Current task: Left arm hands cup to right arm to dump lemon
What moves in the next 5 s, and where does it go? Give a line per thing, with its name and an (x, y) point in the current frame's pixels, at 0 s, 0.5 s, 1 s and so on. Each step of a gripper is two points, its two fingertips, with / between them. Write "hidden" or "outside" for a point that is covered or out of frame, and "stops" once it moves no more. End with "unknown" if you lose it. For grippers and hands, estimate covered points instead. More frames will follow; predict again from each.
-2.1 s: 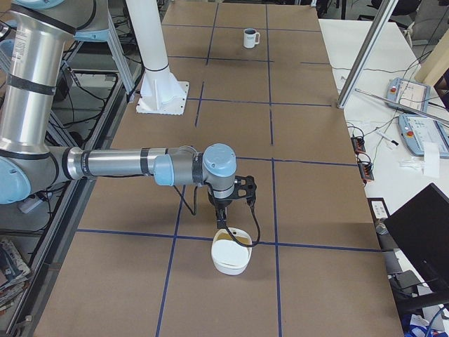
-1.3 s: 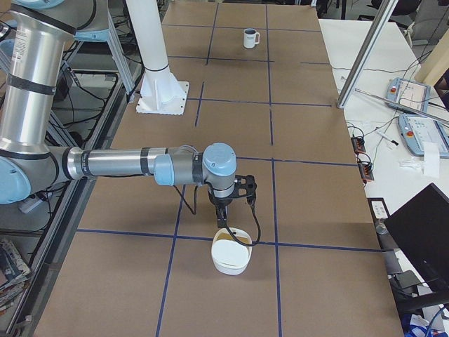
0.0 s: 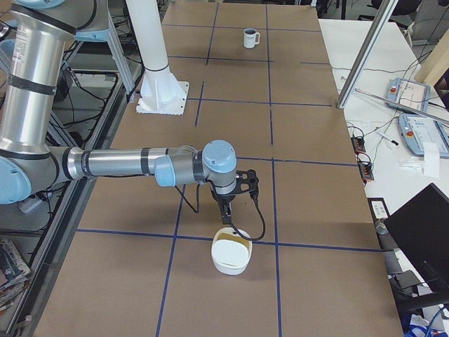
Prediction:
white mug: (250, 39) (250, 39) (250, 39) (250, 39) (252, 40) (255, 44) (259, 48) (253, 61) (246, 75) (250, 80) (253, 85)
robot's left gripper: outside (244, 7)/(243, 12) (247, 23)/(246, 28) (247, 27)/(246, 33) (246, 30)/(247, 35) (253, 34)/(253, 35) (256, 42)/(256, 42) (248, 54)/(248, 54) (245, 67)/(245, 67) (246, 75)/(246, 75) (250, 79)/(250, 80)
robot's right gripper: (225, 196)/(227, 220) (225, 194)/(228, 216) (224, 194)/(227, 217) (224, 196)/(227, 219) (223, 196)/(227, 218) (223, 195)/(226, 218) (225, 188)/(229, 210) (237, 164)/(241, 184) (246, 131)/(254, 149) (248, 105)/(258, 122) (247, 93)/(257, 108)

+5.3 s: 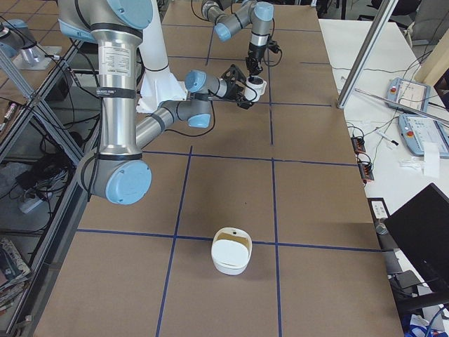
white mug: (255, 88) (253, 88) (251, 88) (249, 89) (246, 89) (243, 90) (239, 91) (237, 91) (236, 91) (237, 96) (241, 108)
robot's left gripper: (251, 80)/(252, 81) (252, 81)/(253, 81) (250, 79)/(251, 79) (246, 80)/(246, 80) (243, 80)/(243, 81) (239, 82)/(239, 82) (235, 82)/(236, 83) (231, 82)/(232, 82) (230, 81)/(231, 82) (226, 73)/(234, 80) (235, 54)/(243, 58)
robot's right gripper: (243, 91)/(252, 104) (232, 90)/(239, 101) (228, 93)/(235, 103) (229, 89)/(236, 100) (230, 90)/(237, 101) (231, 90)/(238, 100) (232, 92)/(238, 102) (232, 93)/(238, 102) (233, 94)/(238, 103) (233, 95)/(239, 104) (238, 97)/(243, 106)

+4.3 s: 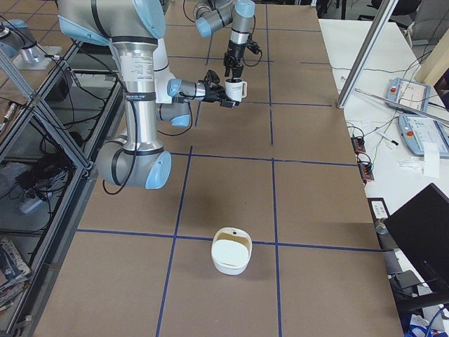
white mug: (235, 91) (239, 103) (244, 115) (247, 129) (241, 155) (236, 176) (234, 192) (232, 207) (226, 216) (220, 222) (222, 222)
robot's left gripper: (228, 78)/(233, 83) (228, 62)/(236, 68) (243, 48)/(252, 51) (243, 45)/(251, 48) (243, 45)/(252, 48) (243, 45)/(252, 48) (244, 45)/(253, 48) stops
robot's right gripper: (233, 95)/(238, 104) (235, 96)/(240, 105) (243, 104)/(247, 115) (246, 129)/(249, 145) (241, 152)/(242, 172) (239, 161)/(238, 180) (240, 176)/(237, 189) (238, 196)/(233, 198) (231, 212)/(225, 203) (227, 223)/(219, 205) (227, 224)/(220, 205)

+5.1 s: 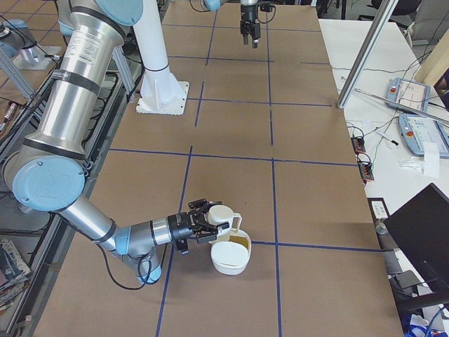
white mug: (222, 222) (241, 196) (256, 167) (259, 134) (262, 100) (256, 85) (248, 78) (249, 75) (250, 72) (249, 70) (251, 66)
robot's left gripper: (247, 45)/(256, 48) (247, 46)/(256, 49) (247, 46)/(255, 49) (248, 45)/(257, 48) (253, 46)/(260, 50) (256, 52)/(263, 57) (247, 60)/(253, 65) (244, 61)/(249, 64) (245, 62)/(247, 64) (246, 64)/(246, 64) (248, 59)/(249, 60)
robot's right gripper: (230, 223)/(223, 204) (248, 196)/(240, 187) (268, 154)/(259, 157) (277, 113)/(270, 129) (267, 95)/(264, 110) (251, 91)/(251, 100) (247, 84)/(248, 92) (249, 76)/(250, 85) (250, 76)/(250, 85) (249, 78)/(249, 87) (247, 85)/(247, 93)

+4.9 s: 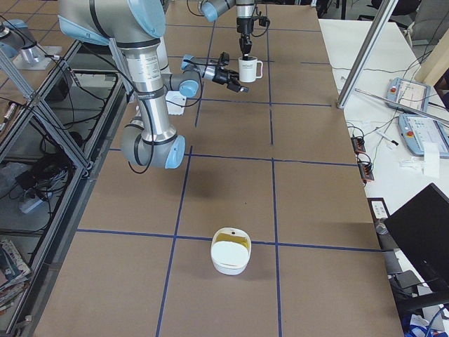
white mug: (249, 69) (257, 56) (261, 45) (256, 38) (251, 32) (249, 34) (248, 36) stops
robot's left gripper: (246, 62)/(247, 62) (257, 50)/(257, 50) (260, 37)/(260, 37) (256, 25)/(256, 25) (251, 25)/(251, 26) (248, 28)/(248, 29) (248, 29)/(247, 31) (253, 15)/(252, 21) outside/(254, 4) outside outside
robot's right gripper: (247, 82)/(248, 91) (245, 89)/(246, 97) (250, 103)/(251, 113) (256, 116)/(258, 127) (257, 127)/(258, 140) (255, 131)/(255, 146) (256, 135)/(255, 152) (251, 150)/(251, 169) (228, 177)/(229, 199) (214, 190)/(215, 213) (212, 194)/(212, 217)

